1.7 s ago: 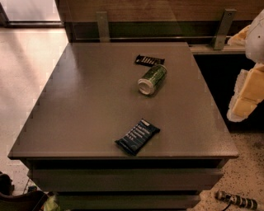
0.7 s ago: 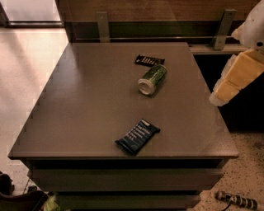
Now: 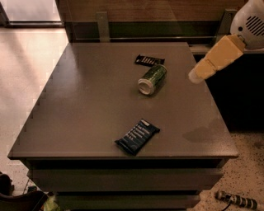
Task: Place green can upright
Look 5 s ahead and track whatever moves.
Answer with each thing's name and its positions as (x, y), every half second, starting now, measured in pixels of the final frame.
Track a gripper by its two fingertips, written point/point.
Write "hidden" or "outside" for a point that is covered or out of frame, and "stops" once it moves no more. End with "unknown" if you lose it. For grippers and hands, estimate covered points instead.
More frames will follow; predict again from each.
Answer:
robot gripper: (193, 78)/(245, 40) (186, 68)/(247, 45) (183, 61)/(248, 50) (182, 55)/(249, 56) (179, 51)/(249, 59) (175, 47)/(245, 62) (170, 44)/(234, 63) (157, 47)/(215, 68) (143, 51)/(197, 72) (137, 60)/(189, 81) (134, 65)/(185, 86)

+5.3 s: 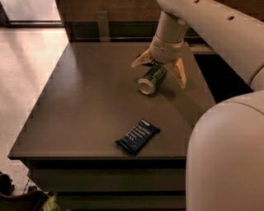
green soda can: (153, 80) (153, 79) (152, 78) (152, 78) (152, 78) (157, 70) (168, 59) (182, 52) (185, 40) (183, 26) (180, 21)
robot gripper: (132, 66)/(183, 88) (135, 72)/(173, 87) (141, 77)/(163, 85) (141, 77)/(162, 85) (141, 77)/(162, 84) (146, 68)/(167, 76) (157, 54)/(179, 66) (169, 47)/(191, 58) (173, 35)/(192, 48) (173, 21)/(187, 35) (171, 17)/(183, 29)

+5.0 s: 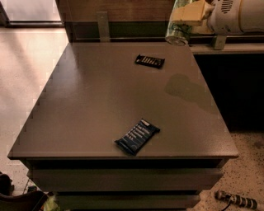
green soda can: (180, 21) (178, 22) (177, 22) (173, 25) (170, 34) (168, 43) (167, 51) (165, 60) (164, 68) (163, 73) (164, 74)
robot gripper: (171, 17)/(183, 29) (168, 22)/(179, 26) (166, 23)/(177, 24) (163, 29)/(173, 27) (160, 40)/(171, 33) (159, 51)/(170, 40) (159, 60)/(170, 48) (157, 69)/(168, 57) (156, 76)/(166, 64) (156, 80)/(166, 69) (155, 82)/(166, 70)

